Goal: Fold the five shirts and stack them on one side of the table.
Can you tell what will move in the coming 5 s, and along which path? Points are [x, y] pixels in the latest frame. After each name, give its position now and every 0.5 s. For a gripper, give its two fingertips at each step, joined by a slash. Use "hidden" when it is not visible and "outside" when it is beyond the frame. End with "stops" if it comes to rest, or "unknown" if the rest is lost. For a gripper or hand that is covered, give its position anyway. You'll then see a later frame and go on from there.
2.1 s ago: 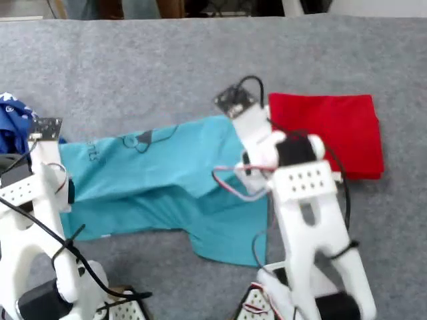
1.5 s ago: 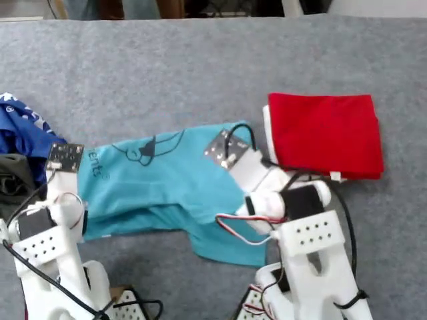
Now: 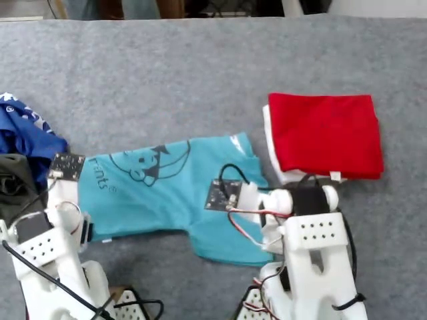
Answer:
left gripper: [81, 235]/[65, 235] [70, 199]/[51, 202] [76, 179]/[57, 184] [75, 182]/[61, 186] [77, 199]/[64, 202] [85, 223]/[68, 225] [78, 235]/[63, 235] [68, 234]/[55, 232] [60, 229]/[48, 226] [65, 226]/[51, 227] [70, 225]/[55, 228]
right gripper: [272, 241]/[274, 225] [257, 203]/[266, 189] [230, 158]/[243, 146] [227, 140]/[236, 134] [230, 132]/[236, 128] [230, 127]/[237, 123] [227, 139]/[235, 134] [232, 133]/[241, 127] [238, 123]/[249, 115] [239, 182]/[246, 168] [239, 243]/[240, 225]

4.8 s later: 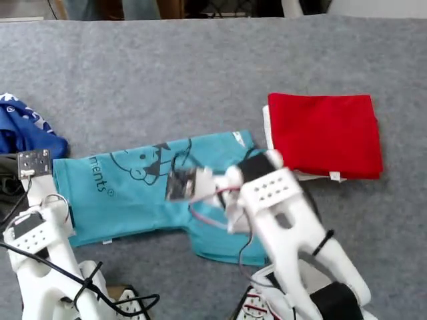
teal printed shirt: [171, 195] [171, 195] [171, 195] [171, 195] [171, 195] [170, 194] [165, 190] [161, 187] stops
right gripper: [238, 228]/[243, 211] [240, 265]/[237, 246] [237, 263]/[237, 245] [236, 261]/[235, 250] [235, 258]/[234, 253] [235, 253]/[234, 248] [223, 225]/[221, 221] [214, 201]/[212, 196] [213, 177]/[212, 173] [215, 175]/[214, 166] [217, 178]/[216, 163]

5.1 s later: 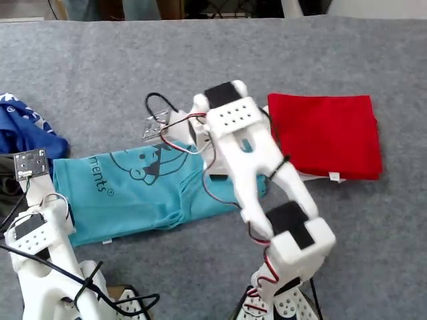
teal printed shirt: [160, 185] [160, 185] [160, 185] [160, 185] [160, 185] [161, 185] [164, 184] [180, 181] [200, 178] [208, 174] [209, 172]
left gripper: [70, 225]/[55, 228] [70, 213]/[52, 217] [69, 201]/[49, 205] [68, 199]/[48, 205] [80, 204]/[56, 209] [73, 203]/[69, 205] [81, 185]/[76, 187] [146, 183]/[141, 183] [200, 171]/[195, 170] [228, 164]/[223, 163] [242, 155]/[227, 155]
right gripper: [218, 179]/[217, 163] [228, 190]/[228, 172] [238, 201]/[240, 182] [236, 209]/[238, 191] [236, 209]/[238, 191] [236, 208]/[238, 189] [242, 159]/[255, 145] [321, 135]/[339, 123] [375, 128]/[393, 120] [385, 126]/[403, 118] [383, 124]/[401, 117]

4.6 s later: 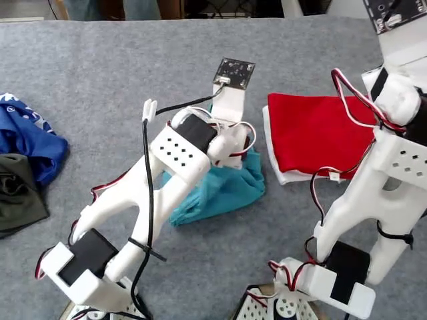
left gripper: [232, 163]/[228, 162] [244, 151]/[227, 151] [167, 143]/[147, 146] [115, 141]/[98, 145] [117, 138]/[101, 143] [117, 138]/[101, 142] [117, 137]/[101, 142] [117, 137]/[101, 142] [117, 137]/[101, 142] [129, 127]/[111, 131] [172, 139]/[155, 142]
right gripper: [385, 125]/[403, 118] [381, 123]/[399, 116] [290, 121]/[307, 113] [215, 137]/[231, 127] [211, 159]/[224, 149] [240, 169]/[250, 163] [245, 174]/[253, 168] [228, 173]/[236, 168] [260, 207]/[266, 202] [261, 186]/[268, 181] [264, 185]/[271, 181]

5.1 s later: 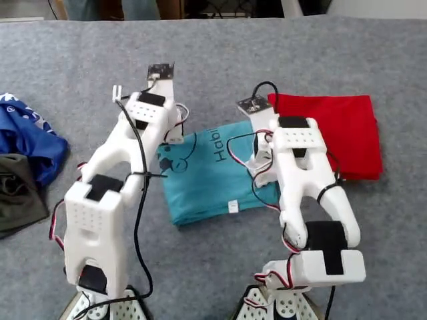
teal printed shirt: [216, 172] [215, 172] [214, 173] [214, 173] [214, 173] [214, 173] [214, 173] [211, 171] [215, 155] [266, 127] [315, 129]
left gripper: [180, 142]/[163, 144] [164, 132]/[155, 134] [163, 124]/[150, 126] [174, 149]/[159, 149] [139, 139]/[123, 143] [113, 124]/[96, 130] stops
right gripper: [264, 185]/[272, 181] [269, 186]/[277, 181] [278, 191]/[288, 186] [281, 199]/[295, 194] [266, 198]/[284, 196] [245, 190]/[265, 193] [239, 186]/[254, 191] [242, 182]/[249, 184] [250, 148]/[255, 149] [298, 120]/[303, 120] [353, 128]/[359, 130]

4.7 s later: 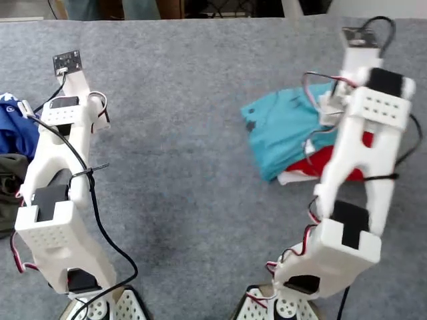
teal printed shirt: [294, 128] [323, 132] [325, 139] stops
dark olive printed shirt: [16, 195] [16, 195] [16, 195] [16, 195] [16, 195] [15, 193] [16, 183] [16, 173] [38, 159] [54, 161] [67, 168]
blue shirt with white print: [25, 140] [25, 140] [25, 140] [25, 140] [25, 140] [25, 140] [27, 139] [30, 137] [33, 125] [37, 121] [39, 121]
left gripper: [109, 124]/[93, 130] [109, 124]/[93, 130] [99, 121]/[82, 128] [69, 113]/[52, 121] outside outside outside [64, 142]/[60, 144] [121, 164]/[116, 164] [155, 183]/[151, 184] [191, 202]/[187, 205]
right gripper: [329, 125]/[334, 126] [362, 131]/[370, 133] [356, 132]/[370, 136] [296, 125]/[313, 127] [177, 130]/[195, 126] [166, 141]/[183, 136] [176, 133]/[194, 130] [187, 125]/[205, 123] [215, 111]/[233, 112] [230, 106]/[248, 109] [234, 102]/[252, 106]

